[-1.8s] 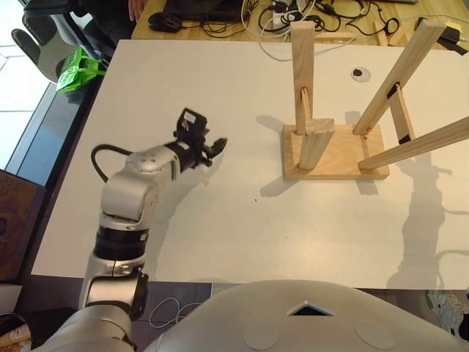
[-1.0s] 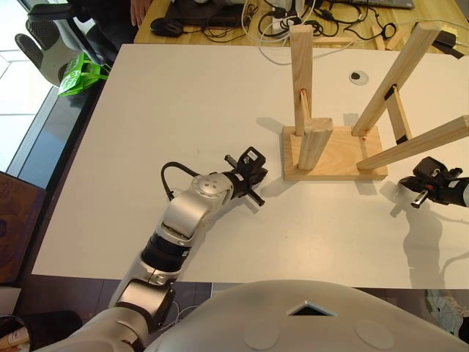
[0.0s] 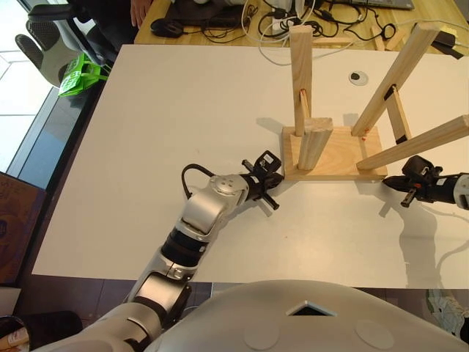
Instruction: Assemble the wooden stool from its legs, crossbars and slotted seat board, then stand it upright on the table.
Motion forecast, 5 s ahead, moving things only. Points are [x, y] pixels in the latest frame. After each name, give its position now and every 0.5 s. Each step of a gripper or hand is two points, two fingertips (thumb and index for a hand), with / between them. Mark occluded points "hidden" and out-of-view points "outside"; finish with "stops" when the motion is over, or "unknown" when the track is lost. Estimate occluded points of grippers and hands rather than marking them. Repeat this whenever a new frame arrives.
left gripper: [282, 176]/[284, 179] [286, 178]/[287, 181] [286, 177]/[287, 180] [279, 170]/[280, 173] [272, 163]/[274, 166] [272, 160]/[274, 163] [272, 159]/[275, 162] [272, 157]/[274, 160] [270, 156]/[272, 159] [269, 160]/[271, 163] [272, 163]/[274, 166]
right gripper: [383, 182]/[383, 180] [374, 183]/[375, 180] [374, 183]/[374, 181] [371, 185]/[371, 182] [415, 176]/[416, 174] [409, 172]/[410, 170] [388, 170]/[389, 167] stops
hand on the left: [147, 11]/[143, 22] [147, 10]/[143, 21] [145, 10]/[141, 22] [145, 10]/[141, 23] [144, 11]/[140, 24] [145, 10]/[141, 22] [146, 8]/[141, 20] [143, 7]/[139, 19] [140, 5]/[136, 19] [142, 3]/[137, 16] [145, 5]/[139, 17]

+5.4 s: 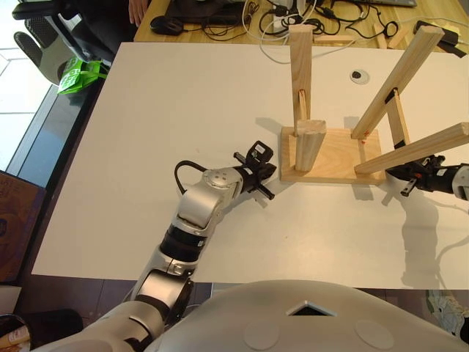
left gripper: [275, 166]/[277, 169] [278, 173]/[280, 176] [279, 175]/[281, 178] [278, 175]/[279, 178] [275, 174]/[276, 177] [271, 173]/[273, 176] [270, 172]/[272, 175] stops
right gripper: [385, 172]/[386, 169] [390, 177]/[391, 175] [390, 184]/[391, 182] [382, 185]/[382, 183] [378, 188]/[378, 186] [374, 192]/[374, 190] stops

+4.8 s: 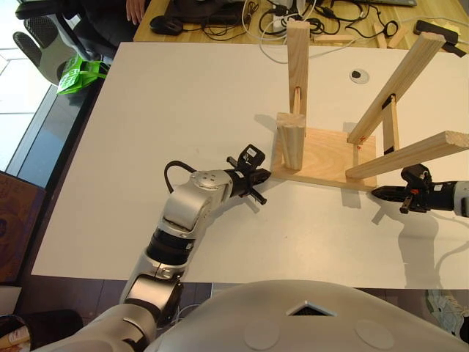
wooden stool: [345, 125] [342, 119] [340, 113] [330, 99] [325, 91] [334, 101] [336, 103] [314, 105] [303, 115] stops
left gripper: [270, 172]/[271, 175] [265, 166]/[266, 169] [260, 161]/[262, 164] [252, 145]/[254, 148] [259, 130]/[260, 133] [267, 123]/[268, 127] [232, 48]/[234, 49] [221, 45]/[224, 45] [222, 52]/[225, 54] [204, 118]/[207, 120] [232, 153]/[234, 155]
right gripper: [372, 193]/[372, 191] [370, 191]/[370, 189] [368, 189]/[368, 187] [368, 176]/[368, 173] [361, 154]/[362, 151] [360, 135]/[361, 132] [443, 48]/[446, 46] [372, 88]/[373, 85] [353, 128]/[355, 124] [358, 168]/[358, 166] [350, 177]/[351, 175]

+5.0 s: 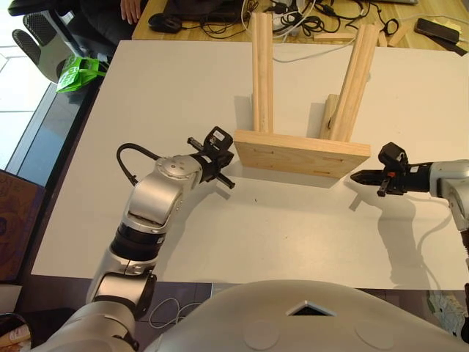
wooden stool: [303, 115] [303, 115] [303, 115] [305, 115] [305, 115] [309, 115] [311, 115] [311, 115] [307, 108] [303, 100] [298, 92]
left gripper: [232, 153]/[234, 155] [233, 164]/[235, 166] [240, 165]/[243, 167] [239, 161]/[242, 162] [240, 160]/[243, 162] [244, 162]/[247, 164] [248, 163]/[251, 165] [247, 163]/[250, 165] [243, 158]/[245, 160] [238, 153]/[240, 156] [234, 148]/[235, 151]
right gripper: [350, 177]/[351, 175] [352, 177]/[353, 175] [355, 183]/[355, 181] [360, 183]/[360, 181] [358, 177]/[359, 175] [349, 179]/[350, 176] [355, 175]/[356, 172] [350, 176]/[352, 173] [350, 170]/[351, 167] [349, 164]/[350, 161] [348, 158]/[350, 155]

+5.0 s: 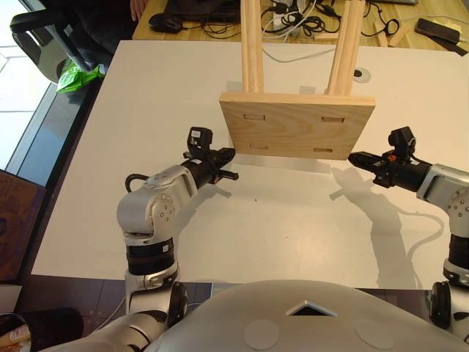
wooden stool: [298, 92] [300, 87] [301, 81] [302, 75] [314, 78] [371, 115] [375, 117] [379, 119] [381, 115] [383, 111] [368, 112]
left gripper: [234, 148]/[235, 151] [230, 139]/[232, 142] [226, 129]/[228, 132] [222, 120]/[225, 123] [228, 110]/[231, 113] [268, 96]/[270, 99] [266, 94]/[268, 97] [264, 92]/[267, 95] [259, 88]/[262, 91] [253, 80]/[255, 82] [250, 75]/[253, 77]
right gripper: [348, 158]/[350, 155] [348, 155]/[350, 152] [349, 152]/[350, 148] [350, 148]/[351, 144] [347, 136]/[348, 133] [327, 120]/[328, 117] [341, 102]/[343, 99] [356, 83]/[358, 80] [403, 49]/[406, 46] [446, 41]/[449, 39] [430, 81]/[433, 78]

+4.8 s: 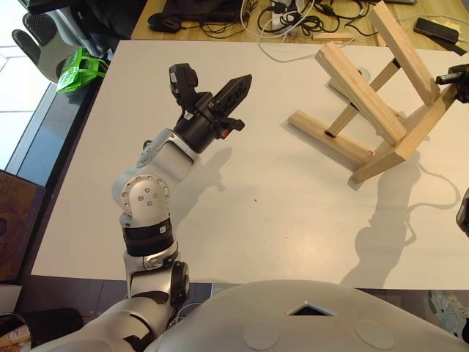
wooden stool: [383, 111] [346, 114] [333, 122] [322, 128] [310, 134] [290, 142] [283, 144] stops
left gripper: [250, 74]/[252, 76] [251, 76]/[254, 79] [238, 67]/[241, 69] [226, 59]/[229, 61] [226, 60]/[229, 62] [223, 65]/[226, 67] [204, 109]/[206, 111] [185, 168]/[187, 171] [204, 179]/[205, 182] [209, 183]/[210, 186] [214, 186]/[215, 189]
right gripper: [449, 69]/[451, 67] [403, 98]/[405, 95] [412, 94]/[414, 91] [411, 106]/[413, 103] [377, 158]/[378, 155] [357, 173]/[358, 170] [354, 180]/[355, 177] [356, 189]/[358, 186] [353, 195]/[354, 193] stops

